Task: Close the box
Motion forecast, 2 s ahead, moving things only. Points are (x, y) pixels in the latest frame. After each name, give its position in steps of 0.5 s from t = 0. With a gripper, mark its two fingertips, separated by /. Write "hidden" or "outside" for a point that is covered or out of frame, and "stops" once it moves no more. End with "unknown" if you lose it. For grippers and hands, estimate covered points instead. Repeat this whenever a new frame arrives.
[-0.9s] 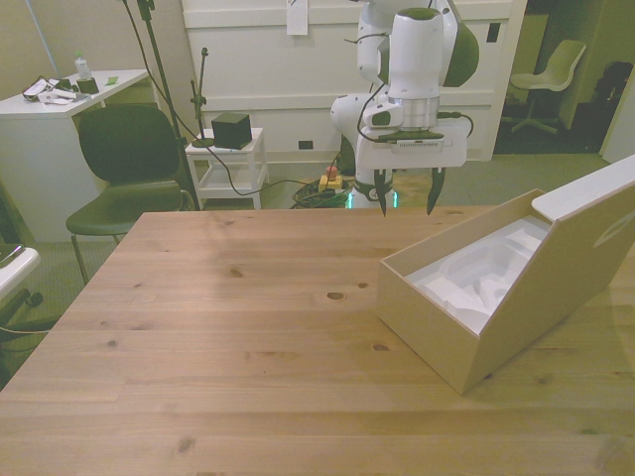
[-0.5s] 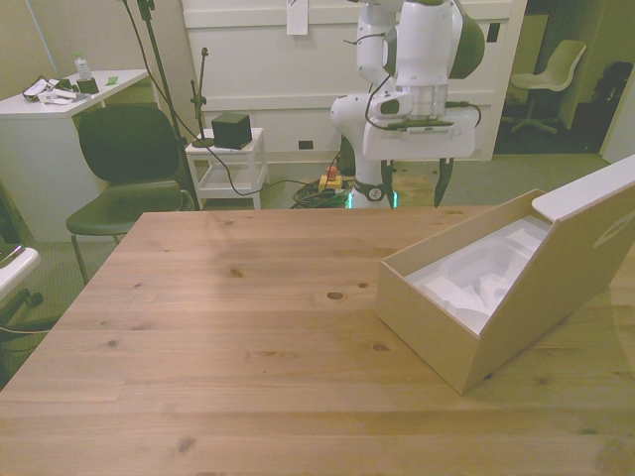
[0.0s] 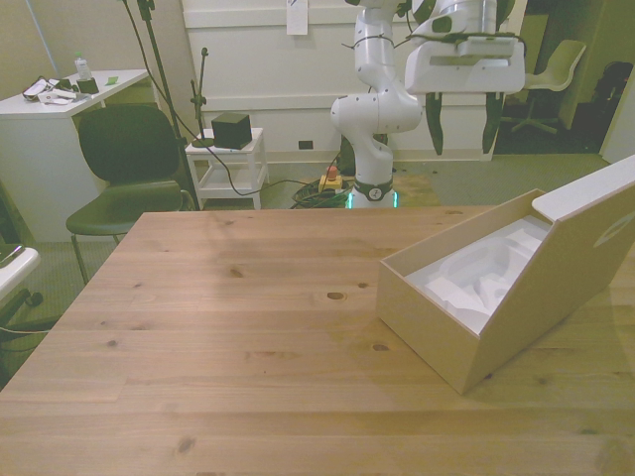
gripper: (440, 149)/(483, 147) (501, 103)/(542, 107) (564, 85)/(603, 95) (593, 91)/(632, 102) outside

